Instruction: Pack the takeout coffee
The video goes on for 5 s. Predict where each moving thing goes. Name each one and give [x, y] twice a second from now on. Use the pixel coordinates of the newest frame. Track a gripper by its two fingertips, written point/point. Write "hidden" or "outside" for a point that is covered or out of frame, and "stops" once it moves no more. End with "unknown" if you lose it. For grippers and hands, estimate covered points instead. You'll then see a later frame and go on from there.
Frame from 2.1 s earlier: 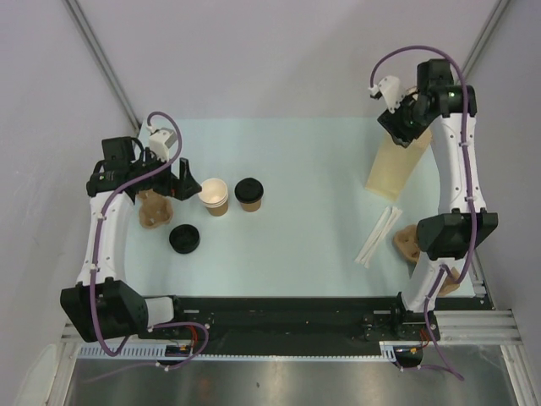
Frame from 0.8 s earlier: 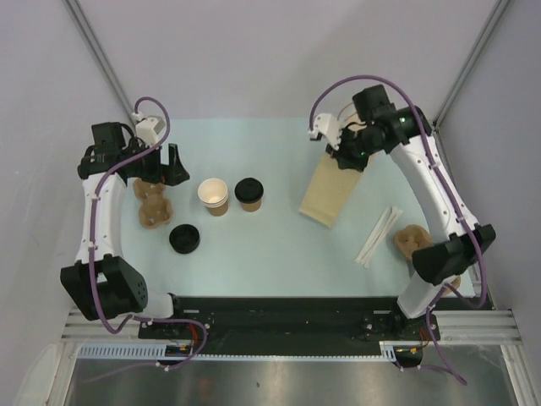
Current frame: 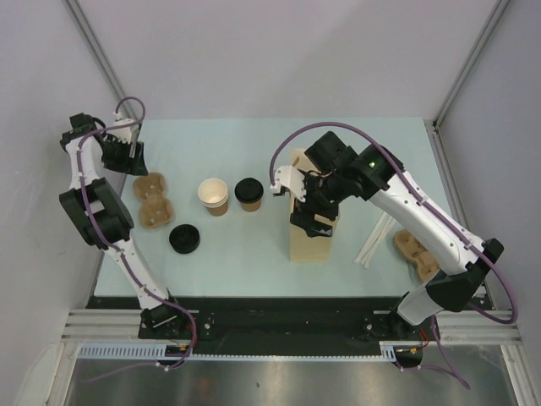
brown pulp cup carrier: [153, 200] [153, 200] [153, 200] [153, 200] [153, 202] [158, 184] [184, 157] [233, 133] [243, 128] [239, 131] [240, 137]
robot's left gripper: [129, 169]/[148, 174] [128, 173]/[138, 176] [133, 177]/[140, 179] [134, 179]/[139, 182] [141, 182]/[144, 184] [138, 167]/[138, 167] [158, 131]/[158, 131] [221, 98]/[221, 98] [214, 93]/[214, 93] [207, 99]/[207, 99] [202, 100]/[213, 110]
robot's right gripper: [309, 234]/[311, 206] [311, 225]/[317, 192] [311, 217]/[319, 184] [307, 208]/[318, 174] [308, 207]/[319, 174] [332, 145]/[359, 120] [350, 117]/[375, 100] [293, 142]/[306, 116] [252, 132]/[264, 112] [242, 124]/[250, 112] [244, 110]/[244, 110]

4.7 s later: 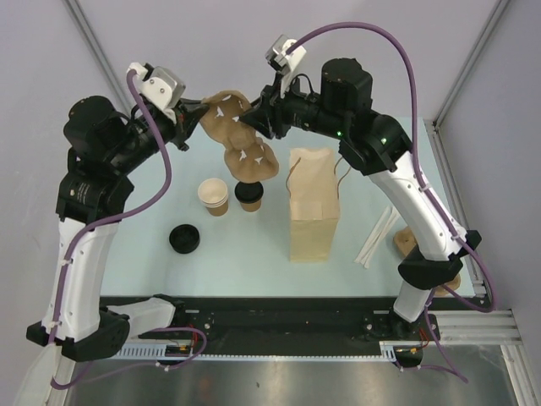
brown paper bag: [313, 206] [313, 206] [313, 206] [313, 206] [313, 206] [313, 206] [315, 207] [314, 209] [306, 208] [295, 205] [294, 207]
brown pulp cup carrier: [239, 136] [239, 139] [234, 143] [232, 143] [246, 149] [269, 162] [297, 153] [308, 154] [306, 164] [298, 177] [296, 194]
robot's left gripper: [209, 104]/[209, 104] [197, 98]/[212, 114] [202, 99]/[207, 106] [204, 105]/[204, 105] [219, 107]/[219, 107] [245, 120]/[245, 120] [279, 117]/[279, 117] [285, 120]/[285, 120] [288, 120]/[288, 120] [283, 143]/[283, 143] [290, 165]/[290, 165]
robot's right gripper: [241, 115]/[246, 108] [242, 112]/[242, 112] [237, 116]/[237, 116] [272, 95]/[298, 68] [314, 128]/[331, 102] [314, 155]/[322, 134] [313, 153]/[313, 153] [306, 157]/[306, 157] [304, 155]/[304, 155] [302, 157]/[302, 157] [297, 164]/[297, 164]

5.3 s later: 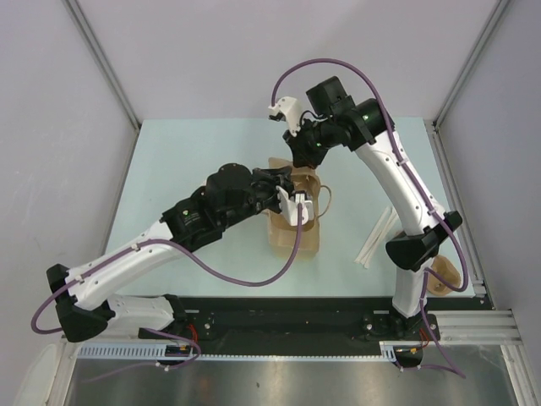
brown paper bag: [294, 208] [295, 212] [291, 215] [291, 217] [291, 217] [289, 220] [288, 223] [287, 222] [286, 220] [285, 215] [282, 217]
brown pulp cup carrier: [296, 203] [293, 214] [290, 219] [292, 213] [292, 215] [292, 218] [292, 220] [292, 219] [293, 218] [292, 215] [288, 216]
robot's left gripper: [292, 170]/[292, 170] [292, 181]/[292, 181] [289, 183]/[289, 183] [288, 183]/[288, 183] [291, 185]/[291, 185] [292, 192]/[292, 192] [293, 192]/[293, 192] [293, 196]/[293, 196] [294, 192]/[294, 192] [295, 195]/[295, 196] [294, 175]/[297, 197]
robot's right gripper: [295, 165]/[295, 165] [293, 167]/[293, 167] [290, 171]/[290, 171] [287, 175]/[287, 175] [287, 176]/[287, 176] [289, 184]/[289, 184] [290, 182]/[290, 182] [290, 184]/[290, 184] [288, 180]/[288, 180] [291, 176]/[291, 176] [295, 169]/[295, 169]

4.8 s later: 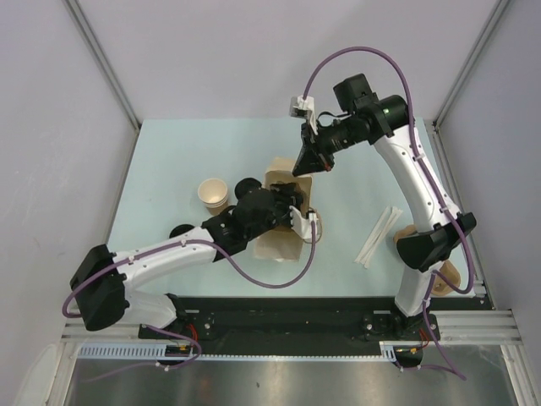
brown paper bag: [282, 211] [282, 224] [324, 242] [272, 239] [299, 234] [301, 234] [302, 234] [295, 227] [285, 216] [279, 222] [275, 237]
brown pulp cup carrier: [290, 211] [287, 222] hidden [273, 239] [295, 245] hidden hidden hidden hidden hidden hidden
robot's left gripper: [295, 184]/[296, 198] [292, 171]/[296, 196] [284, 164]/[294, 200] [290, 181]/[291, 216] [282, 188]/[278, 223] [283, 192]/[275, 225] [275, 190]/[268, 223] [272, 177]/[270, 211] [270, 153]/[278, 190] [237, 90]/[268, 123] [265, 141]/[283, 173]
robot's right gripper: [293, 174]/[293, 174] [298, 167]/[298, 167] [301, 177]/[301, 177] [298, 175]/[298, 175] [302, 180]/[302, 180] [304, 181]/[304, 181] [311, 182]/[311, 182] [314, 183]/[314, 183] stops

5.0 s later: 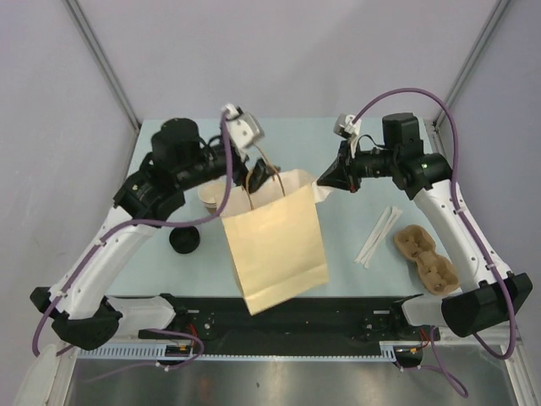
brown paper bag: [276, 239] [272, 214] [283, 215] [284, 216] [285, 220] [285, 222] [285, 223] [284, 222] [283, 219] [290, 224] [290, 223]
robot's left gripper: [261, 136]/[280, 167] [283, 188]/[289, 220] [267, 169]/[280, 201] [253, 153]/[265, 184] [250, 144]/[258, 170] [262, 155]/[264, 176] [266, 147]/[264, 162] [256, 131]/[255, 145] [241, 115]/[246, 135] [209, 111]/[238, 142] [227, 161]/[250, 180]
robot's right gripper: [318, 181]/[318, 181] [319, 188]/[319, 188] [321, 194]/[321, 194] [321, 194]/[321, 194] [321, 194]/[321, 194] [321, 193]/[321, 193] [324, 197]/[324, 197] [326, 200]/[326, 200] [327, 202]/[327, 202] [327, 206]/[334, 182] [308, 194]/[315, 174]

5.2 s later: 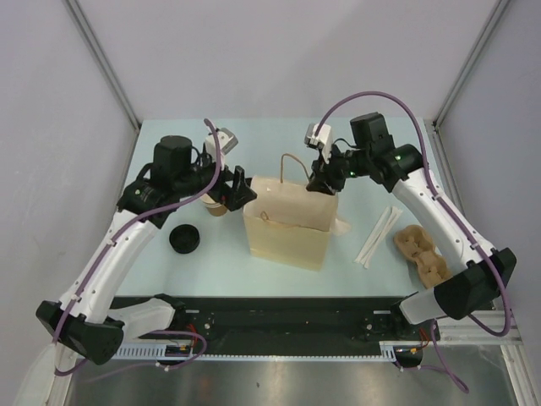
brown paper bag: [290, 223] [287, 230] [289, 236] [294, 239] [297, 240] [298, 239] [298, 237] [298, 236] stops
robot's left gripper: [236, 177]/[256, 194] [251, 194]/[257, 198] [282, 183]/[282, 183] [304, 187]/[306, 195] [247, 135]/[265, 151] [218, 157]/[242, 167] [239, 173]/[260, 186] [238, 177]/[259, 191] [238, 181]/[258, 195] [239, 184]/[258, 197] [240, 185]/[257, 195]
robot's right gripper: [307, 188]/[310, 179] [313, 198]/[313, 198] [318, 211]/[328, 189] [334, 173]/[350, 154] [314, 161]/[326, 138] [304, 188]/[309, 163] [308, 183]/[308, 183] stops

